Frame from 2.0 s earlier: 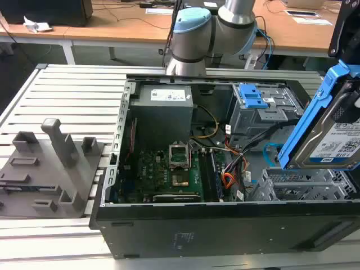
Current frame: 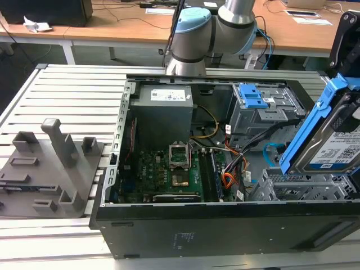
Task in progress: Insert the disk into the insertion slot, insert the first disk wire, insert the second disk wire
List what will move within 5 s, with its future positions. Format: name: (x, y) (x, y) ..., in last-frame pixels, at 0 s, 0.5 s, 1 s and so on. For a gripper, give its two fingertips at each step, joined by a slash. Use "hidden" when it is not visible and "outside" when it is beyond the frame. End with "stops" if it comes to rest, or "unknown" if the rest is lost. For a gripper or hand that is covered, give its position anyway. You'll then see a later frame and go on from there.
hard disk in blue caddy: (341, 129) (339, 134) (336, 137) (333, 140) (329, 142) (325, 144) (321, 147) (317, 152) (312, 158) (307, 164) (296, 182)
gripper: (327, 112)/(339, 128) (324, 116)/(336, 131) (321, 121)/(332, 137) (317, 123)/(328, 138) (313, 126)/(323, 140) (310, 125)/(319, 139) (306, 129)/(315, 143) (302, 135)/(311, 149) (299, 141)/(307, 155) (296, 145)/(303, 159) (296, 145)/(303, 159)

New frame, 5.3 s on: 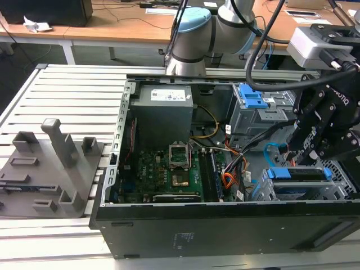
gripper: (295, 143)/(305, 161) (297, 149)/(301, 156) (299, 152)/(299, 153) (299, 152)/(299, 153) (308, 151)/(308, 151) (310, 145)/(310, 146) (305, 135)/(306, 135) (299, 136)/(299, 137) (297, 134)/(302, 142) (295, 136)/(300, 144) (292, 140)/(296, 148)

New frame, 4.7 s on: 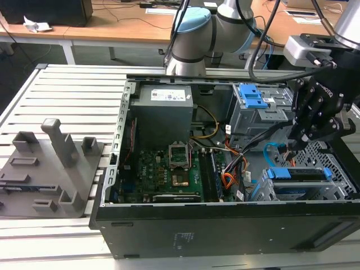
multicolored power cable with black connector: (292, 154) (292, 154) (292, 155) (295, 157) (297, 159) (299, 162) (300, 162) stops
gripper: (294, 137)/(298, 145) (292, 140)/(296, 148) (293, 142)/(295, 146) (297, 149)/(299, 153) (304, 160)/(306, 164) (308, 161)/(310, 165) (309, 162)/(311, 166) (310, 163)/(312, 166) (311, 164)/(313, 167) (311, 166)/(313, 170) (310, 166)/(313, 170)

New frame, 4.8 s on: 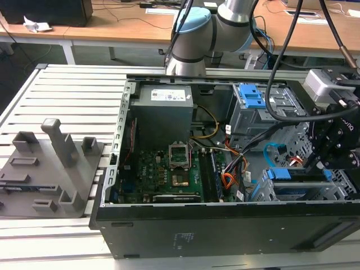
gripper: (310, 166)/(312, 170) (316, 157)/(320, 164) (330, 147)/(330, 147) (323, 147)/(323, 147) (313, 148)/(313, 148) (313, 148)/(313, 148) (313, 148)/(313, 148) (311, 146)/(314, 150) (310, 143)/(317, 153) (294, 137)/(301, 146) (282, 139)/(288, 147)

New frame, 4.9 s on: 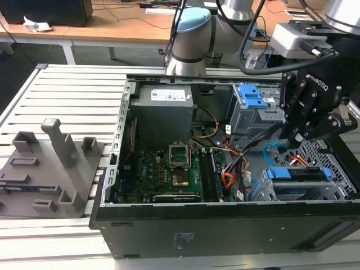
gripper: (283, 138)/(289, 147) (277, 138)/(283, 146) (277, 143)/(283, 151) (278, 145)/(281, 150) (279, 146)/(281, 149) (279, 146)/(281, 149) (282, 148)/(284, 150) (285, 149)/(287, 151) (291, 151)/(293, 153) (292, 153)/(294, 155) (292, 155)/(294, 157)

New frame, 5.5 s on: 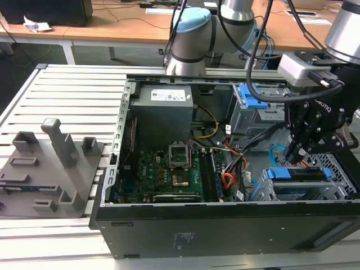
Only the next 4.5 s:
blue SATA data cable: (279, 153) (281, 154) (283, 154) (284, 155) stops
gripper: (293, 156)/(295, 159) (293, 158)/(294, 160) (299, 163)/(301, 165) (300, 163)/(301, 166) (300, 163)/(301, 166) (302, 166)/(304, 169) (302, 168)/(304, 171) (302, 169)/(304, 172) (302, 168)/(304, 172) (303, 164)/(307, 170)

